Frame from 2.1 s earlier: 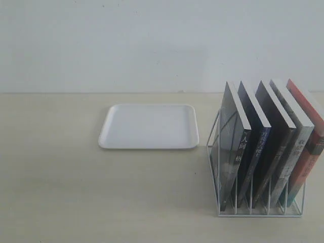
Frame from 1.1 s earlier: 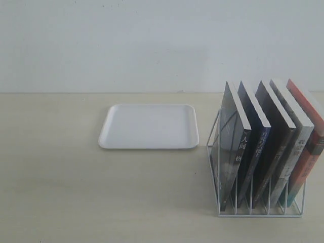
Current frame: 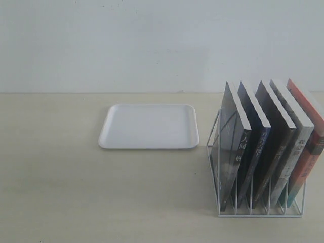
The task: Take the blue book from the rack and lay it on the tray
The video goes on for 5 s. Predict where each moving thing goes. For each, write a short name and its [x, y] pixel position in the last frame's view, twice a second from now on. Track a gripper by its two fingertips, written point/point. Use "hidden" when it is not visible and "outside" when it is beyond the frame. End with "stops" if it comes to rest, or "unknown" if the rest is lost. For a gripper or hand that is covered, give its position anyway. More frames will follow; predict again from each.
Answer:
black book with white lettering: [233, 141] [233, 141] [233, 141] [233, 141] [233, 141] [233, 141] [233, 141] [233, 141] [233, 141] [232, 140] [234, 121]
black robot gripper: outside outside outside outside outside [296, 52]/[304, 51] [236, 83]/[246, 80] [224, 94]/[247, 89] [228, 111]/[250, 107] [233, 129]/[246, 126] [237, 106]/[250, 103]

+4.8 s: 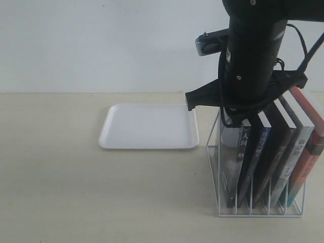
black book with white lettering: [234, 138] [234, 95] [234, 99] [234, 102] [232, 111] [229, 124] [225, 136] stops
black robot gripper: [234, 127]/[247, 125] [242, 74]/[254, 71] [242, 78]/[254, 75] [242, 81]/[254, 79] [238, 89]/[255, 86] [233, 101]/[258, 97] [227, 112]/[260, 107] outside outside outside [319, 102]/[323, 101]

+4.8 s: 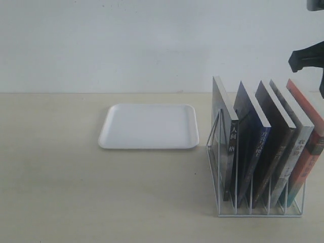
red and teal book: [301, 141] [301, 141] [301, 141] [301, 141] [305, 133] [310, 112] [311, 107] [309, 111] [305, 132] [303, 147] [303, 147]
black robot gripper: [322, 98]/[323, 97] [313, 107]/[323, 106] [307, 116]/[323, 114] [311, 124]/[323, 121] [318, 120]/[323, 118] [323, 101]/[323, 99] [323, 96]/[323, 94] [323, 98]/[323, 96] [316, 104]/[323, 102] [295, 101]/[311, 98] [272, 86]/[293, 82]

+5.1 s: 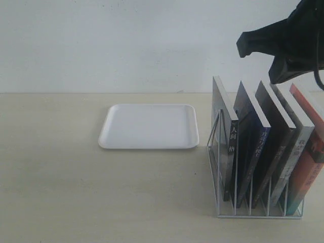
blue book: [250, 141] [250, 141] [250, 141] [252, 126] [258, 95] [261, 77] [213, 39] [99, 63] [104, 87] [133, 99] [151, 99]
black robot gripper: [272, 84]/[296, 80] [265, 101]/[284, 98] [258, 118]/[273, 115] [257, 113]/[270, 111] [267, 81]/[279, 78] [274, 59]/[287, 57] outside [90, 50]/[103, 47] [100, 70]/[111, 65] [115, 86]/[124, 79] [133, 86]/[142, 79]

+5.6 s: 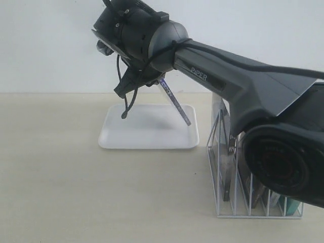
blue book: [173, 99] [174, 98] [168, 103] [159, 116] [148, 130] [144, 135] stops
black robot gripper: [154, 87]/[164, 79] [154, 87]/[164, 79] [146, 91]/[162, 81] [135, 97]/[152, 88] [125, 103]/[141, 97] [158, 109]/[173, 104] [218, 115]/[234, 109] [270, 100]/[287, 95] [289, 45]/[304, 41] outside outside

